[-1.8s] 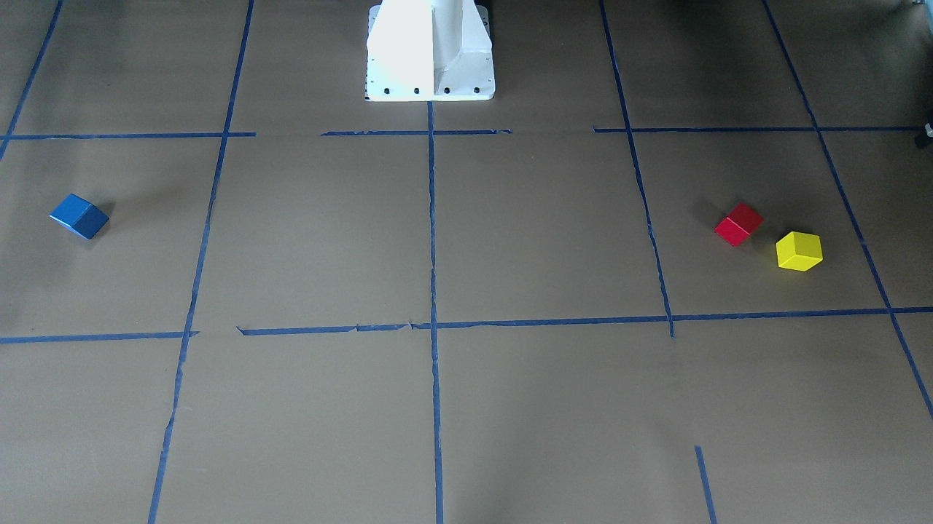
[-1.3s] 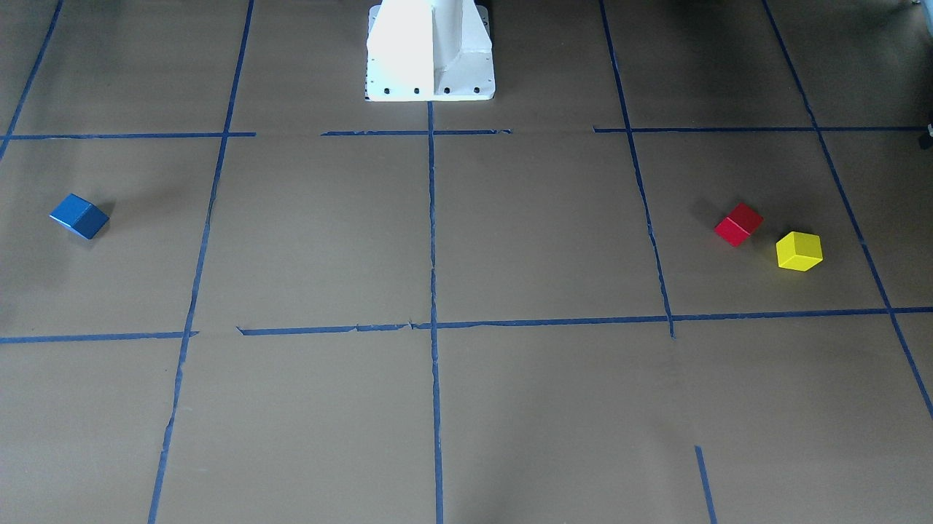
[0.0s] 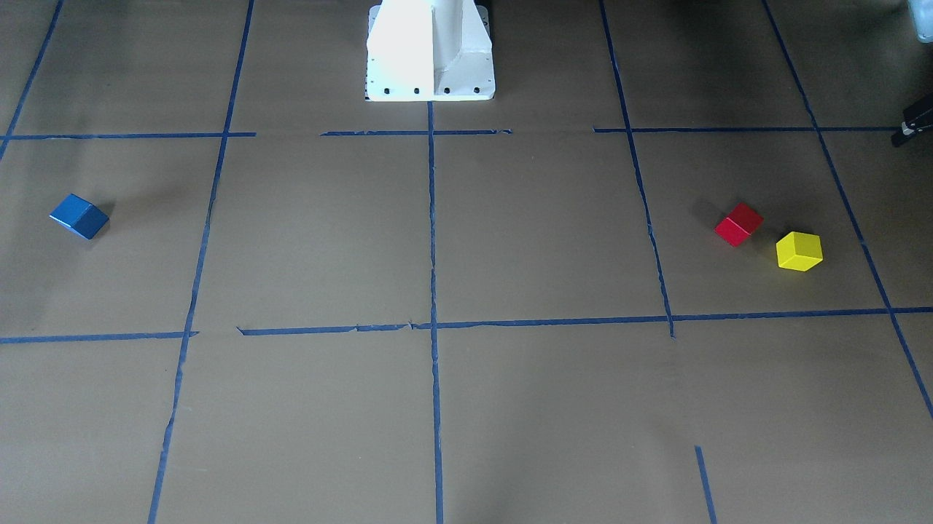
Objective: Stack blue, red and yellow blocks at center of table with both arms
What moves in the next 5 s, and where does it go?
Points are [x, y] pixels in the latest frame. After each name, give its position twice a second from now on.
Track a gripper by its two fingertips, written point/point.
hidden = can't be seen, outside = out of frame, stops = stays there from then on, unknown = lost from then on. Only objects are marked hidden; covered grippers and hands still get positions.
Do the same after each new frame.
blue block: [79, 217] [79, 217] [79, 217] [79, 217] [79, 217] [143, 219] [242, 222] [341, 225] [402, 231] [424, 234] [432, 233]
robot's right gripper: outside [23, 192]/outside [61, 202]/[12, 191] [91, 209]/[44, 196] [100, 215]/[58, 203] [108, 223]/[81, 216] [197, 228]/[168, 226] [356, 216]/[326, 219] [426, 228]/[396, 229] [445, 232]/[416, 233] [449, 232]/[420, 232]

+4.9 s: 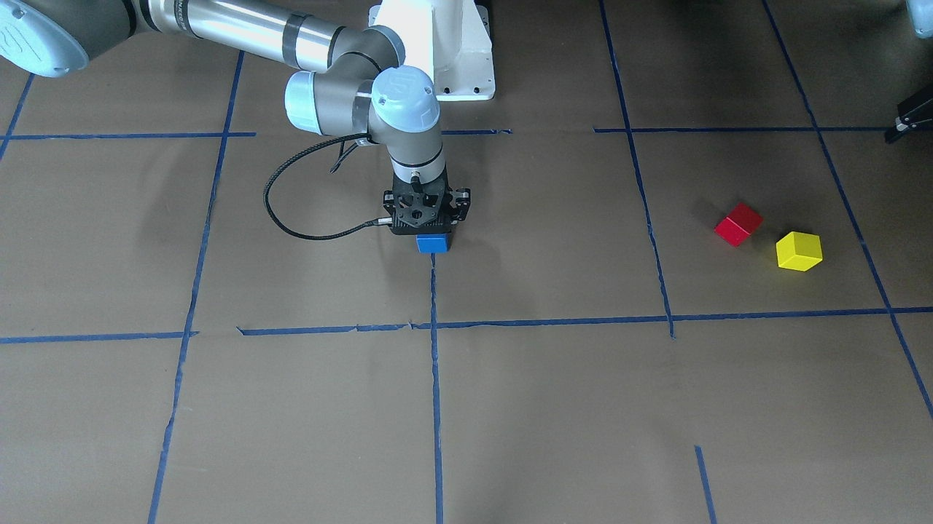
red block: [739, 224] [739, 224] [739, 224] [739, 224] [739, 224] [739, 224] [735, 222] [731, 220] [661, 211] [592, 204] [533, 206]
robot's left gripper: outside/[887, 139] outside/[886, 140] [930, 160]/[880, 145] [855, 200]/[803, 185] [777, 240]/[731, 215] [757, 242]/[713, 217] [753, 234]/[710, 210] [738, 230]/[713, 215] [699, 221]/[671, 208] [560, 197]/[530, 188] [471, 206]/[441, 201]
robot's right gripper: [448, 231]/[419, 232] [455, 221]/[412, 225] [423, 198]/[365, 205] [299, 186]/[240, 191] [243, 187]/[184, 195] [242, 189]/[182, 198] [241, 189]/[181, 198] [240, 190]/[180, 198] [235, 191]/[176, 199] [216, 196]/[156, 203] [204, 198]/[144, 203]

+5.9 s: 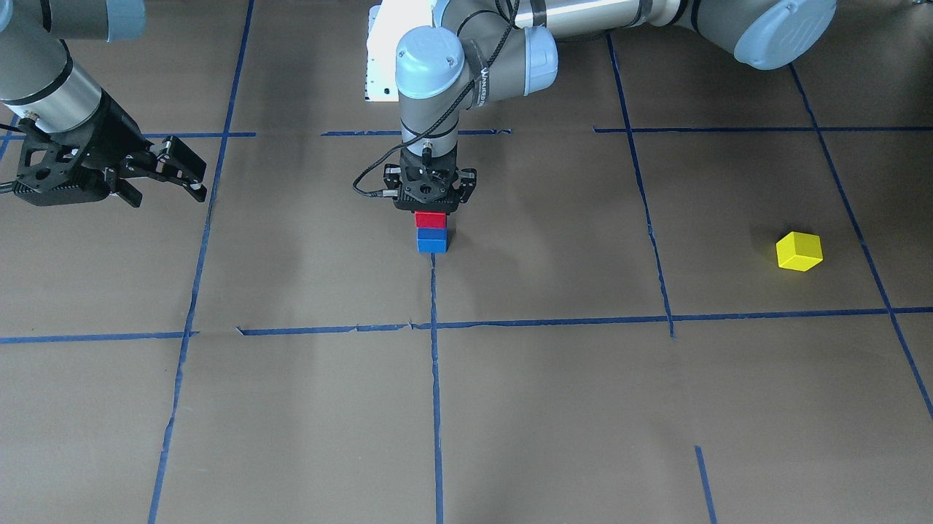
robot's left gripper: [444, 213]/[414, 212] [442, 216]/[412, 215] [444, 221]/[413, 219] [446, 221]/[413, 220] [453, 218]/[401, 215] [513, 221]/[456, 215] [661, 237]/[605, 223] [772, 247]/[716, 231] [825, 272]/[773, 259] [844, 261]/[795, 253] [843, 256]/[795, 251]

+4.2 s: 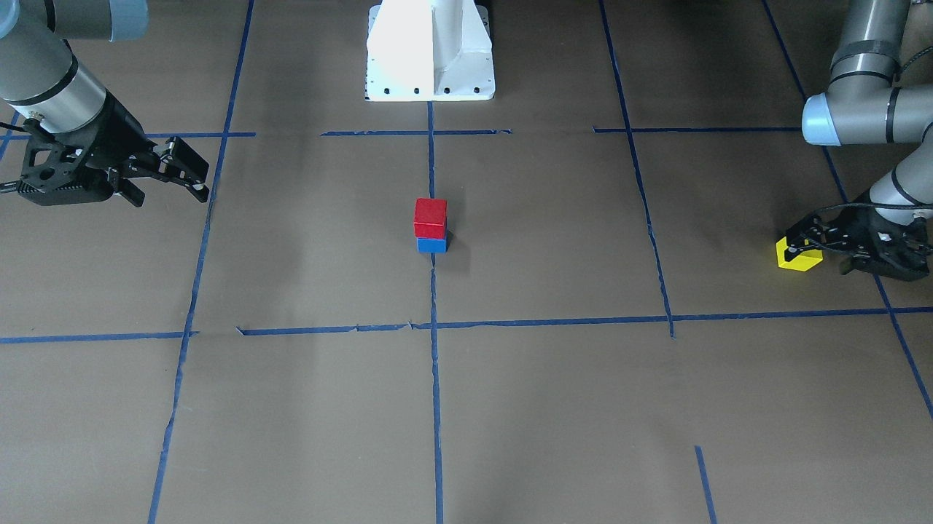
yellow block: [799, 250] [799, 250] [799, 250] [799, 250] [793, 250] [776, 248] [672, 231] [519, 206] [448, 197] [431, 198] [429, 200]
robot's left gripper: [838, 270]/[786, 258] [845, 257]/[795, 251] [840, 256]/[792, 251] [823, 255]/[776, 249] [803, 256]/[772, 252] [770, 252]/[740, 246] [609, 217]/[577, 214] [482, 200]/[448, 197] [454, 206]/[421, 205] [446, 204]/[414, 204] [444, 207]/[411, 207]

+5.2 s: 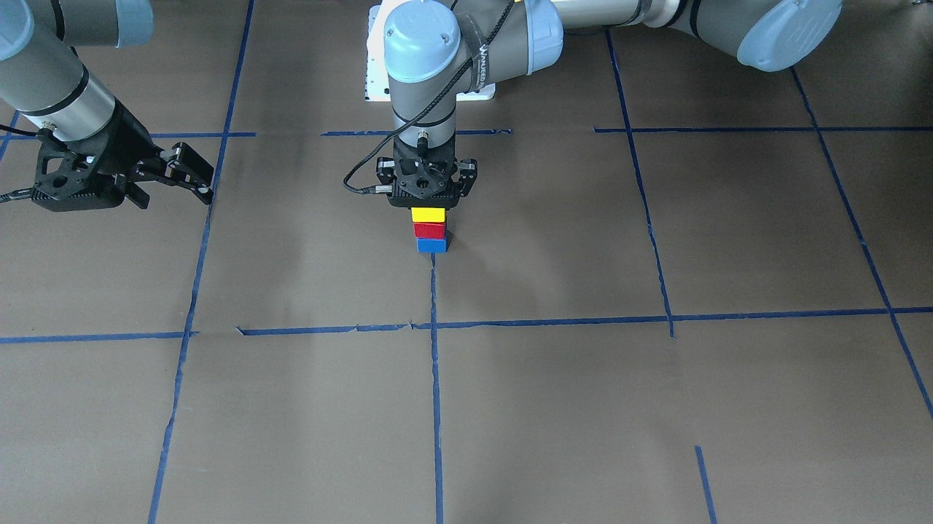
robot's left gripper: [444, 208]/[412, 207] [445, 210]/[413, 209] [445, 211]/[412, 211] [444, 211]/[411, 210] [454, 205]/[399, 204] [495, 185]/[439, 178] [634, 164]/[577, 150] [794, 153]/[735, 133] [908, 141]/[852, 122] outside/[910, 133] outside/[920, 138]
robot's right gripper: [208, 201]/[148, 204] [208, 200]/[148, 204] [208, 200]/[149, 203] [209, 199]/[149, 203] [209, 198]/[149, 202] [192, 201]/[131, 205] [76, 201]/[10, 208] outside outside outside outside

